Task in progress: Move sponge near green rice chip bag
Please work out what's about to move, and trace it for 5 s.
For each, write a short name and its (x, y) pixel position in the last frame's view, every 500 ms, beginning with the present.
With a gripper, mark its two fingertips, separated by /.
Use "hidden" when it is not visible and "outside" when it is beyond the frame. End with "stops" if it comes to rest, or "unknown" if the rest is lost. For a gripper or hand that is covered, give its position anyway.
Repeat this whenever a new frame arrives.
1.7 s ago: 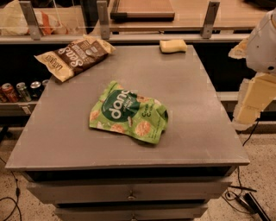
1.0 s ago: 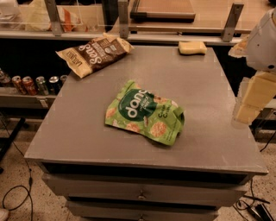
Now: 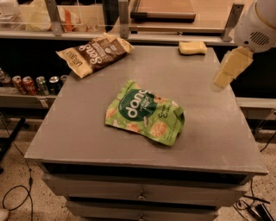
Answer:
robot gripper with yellow fingers: (215, 90)/(229, 35) (204, 77)/(224, 37) (198, 71)/(219, 39) (195, 69)/(216, 39) (189, 63)/(209, 40) (182, 61)/(200, 43) (178, 63)/(195, 46) (175, 62)/(192, 46) (170, 59)/(185, 46) (168, 56)/(183, 44) (166, 53)/(180, 43)

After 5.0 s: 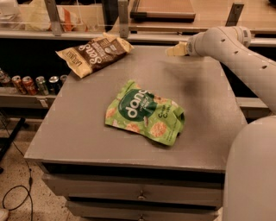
yellow sponge: (192, 48) (192, 48) (192, 48) (191, 47) (188, 47) (186, 47) (185, 47) (185, 45) (186, 40) (184, 38) (185, 43)
robot gripper with yellow fingers: (166, 53)/(180, 43) (167, 53)/(180, 43) (169, 53)/(181, 43) (170, 52)/(182, 43) (172, 52)/(181, 42) (174, 51)/(181, 41) (175, 51)/(181, 41) (176, 50)/(181, 40) (179, 47)/(184, 35) (178, 46)/(184, 33) (180, 52)/(188, 36)

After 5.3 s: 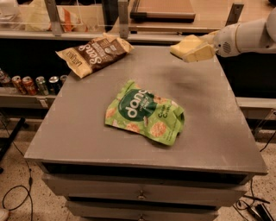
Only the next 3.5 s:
yellow sponge: (187, 47) (186, 48) (183, 49) (180, 53) (180, 58) (180, 63) (179, 66) (177, 68)
robot gripper with yellow fingers: (183, 60)/(192, 39) (183, 61)/(192, 40) (181, 63)/(190, 41) (180, 66)/(187, 42) (182, 71)/(186, 44) (186, 76)/(185, 49) (187, 77)/(183, 49) (185, 77)/(180, 47)

